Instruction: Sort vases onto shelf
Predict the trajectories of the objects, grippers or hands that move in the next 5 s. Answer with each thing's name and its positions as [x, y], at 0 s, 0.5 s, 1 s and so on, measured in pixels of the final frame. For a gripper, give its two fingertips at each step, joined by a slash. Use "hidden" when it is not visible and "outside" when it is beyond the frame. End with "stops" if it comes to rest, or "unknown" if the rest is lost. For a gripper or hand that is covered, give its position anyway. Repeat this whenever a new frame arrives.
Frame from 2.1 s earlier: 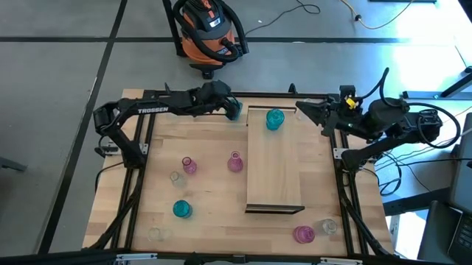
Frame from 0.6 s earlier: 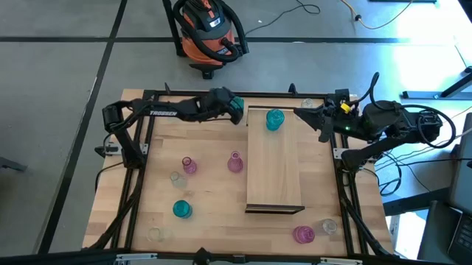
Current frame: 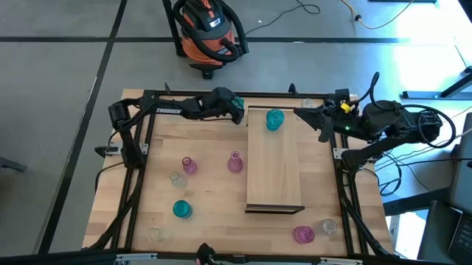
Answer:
tall teal glass vase: [237, 110] [237, 110] [237, 111] [237, 114] [237, 119] [236, 120] [237, 119] [239, 119] [244, 119] [250, 117] [252, 118]
robot's left gripper: [232, 100]/[244, 110] [233, 98]/[245, 107] [234, 101]/[243, 107] [238, 106]/[244, 110] [237, 108]/[243, 112] [238, 110]/[243, 114] [237, 105]/[242, 110] [234, 104]/[239, 110] [242, 105]/[246, 111] [249, 107]/[255, 112] [252, 108]/[258, 113]
robot's right gripper: [294, 110]/[294, 110] [294, 110]/[294, 110] [294, 110]/[294, 110] [294, 111]/[294, 111] [294, 113]/[294, 113] [294, 114]/[294, 114] [294, 114]/[294, 114] [294, 114]/[294, 114] [294, 114]/[294, 114] [292, 118]/[292, 118] [292, 123]/[292, 123]

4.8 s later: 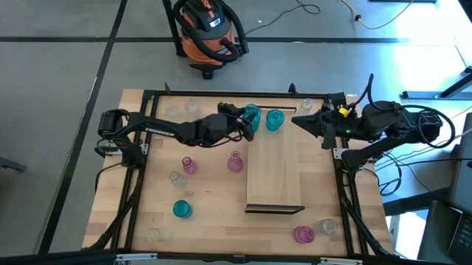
robot's left gripper: [251, 108]/[256, 112] [252, 107]/[259, 113] [253, 104]/[262, 113] [255, 104]/[263, 113] [255, 98]/[264, 107] [236, 96]/[245, 102] [236, 111]/[239, 113] [244, 116]/[245, 117] [245, 110]/[246, 111] [246, 110]/[248, 111] [243, 104]/[245, 105]

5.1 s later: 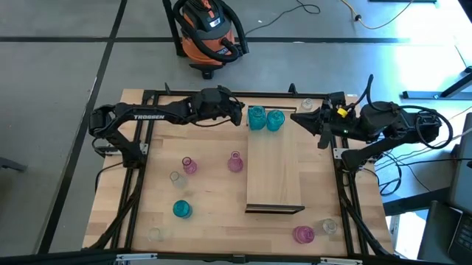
clear bottle vase: [304, 110] [304, 110] [304, 110] [304, 110] [302, 110] [303, 110] [303, 110] [304, 110] [306, 109] [309, 111] [313, 113]
robot's left gripper: [243, 104]/[245, 105] [221, 124]/[223, 125] [222, 126]/[223, 127] [222, 128]/[223, 129] [222, 127]/[223, 129] [222, 127]/[224, 128] [223, 125]/[225, 127] [224, 127]/[226, 128] [225, 130]/[227, 132] stops
robot's right gripper: [291, 116]/[291, 116] [315, 109]/[319, 108] [307, 104]/[318, 105] [310, 98]/[320, 98] [303, 101]/[315, 101] [302, 104]/[314, 103] [304, 104]/[316, 103] [305, 101]/[316, 101] [307, 103]/[313, 103] [311, 109]/[316, 109] [312, 114]/[317, 113]

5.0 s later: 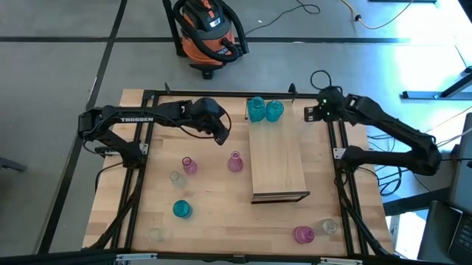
clear bottle vase: [313, 113] hidden hidden hidden [277, 130] stops
robot's right gripper: [312, 114]/[317, 113] [311, 112]/[317, 111] [304, 110]/[310, 107] [278, 123]/[283, 119] [277, 125]/[283, 120] [274, 122]/[285, 115] [300, 143]/[312, 140] [305, 168]/[318, 166] [301, 173]/[314, 171] [303, 173]/[316, 171] [316, 192]/[329, 189]

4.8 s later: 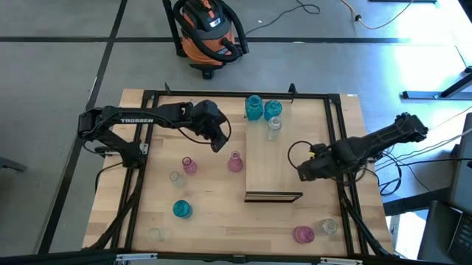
clear ribbed glass vase: [327, 227] [327, 227] hidden hidden hidden hidden hidden hidden hidden [317, 181] [318, 188]
robot's right gripper: [310, 179]/[323, 176] [323, 214]/[337, 212] [320, 226]/[335, 224] [327, 227]/[341, 225] [325, 231]/[339, 229] [327, 228]/[334, 227] [328, 225]/[334, 224] [332, 204]/[339, 202] [320, 181]/[326, 179] [322, 183]/[328, 182] [327, 186]/[333, 185]

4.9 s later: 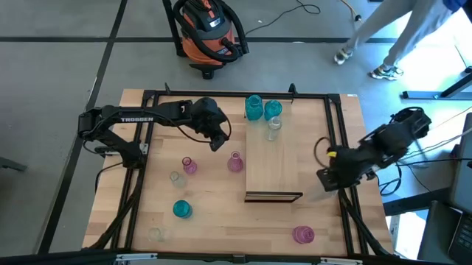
clear ribbed glass vase: [321, 191] [305, 176] [289, 161] [276, 151] [271, 148] [267, 147] [265, 146] [264, 145] [265, 143] [268, 140] [266, 135]
robot's left gripper: [228, 137]/[229, 139] [229, 137]/[230, 139] [236, 156]/[235, 158] [248, 131]/[248, 143] [267, 135]/[268, 159] [273, 138]/[273, 161] [269, 136]/[270, 155] [268, 140]/[270, 154] [264, 140]/[267, 153] [273, 140]/[278, 154] [263, 134]/[271, 146]
robot's right gripper: [328, 189]/[334, 188] [314, 157]/[318, 157] [300, 159]/[305, 158] [290, 153]/[294, 152] [286, 150]/[290, 149] [276, 149]/[280, 147] [275, 150]/[279, 148] [274, 149]/[278, 147] [286, 136]/[291, 133] [306, 129]/[310, 126] [310, 134]/[314, 130]

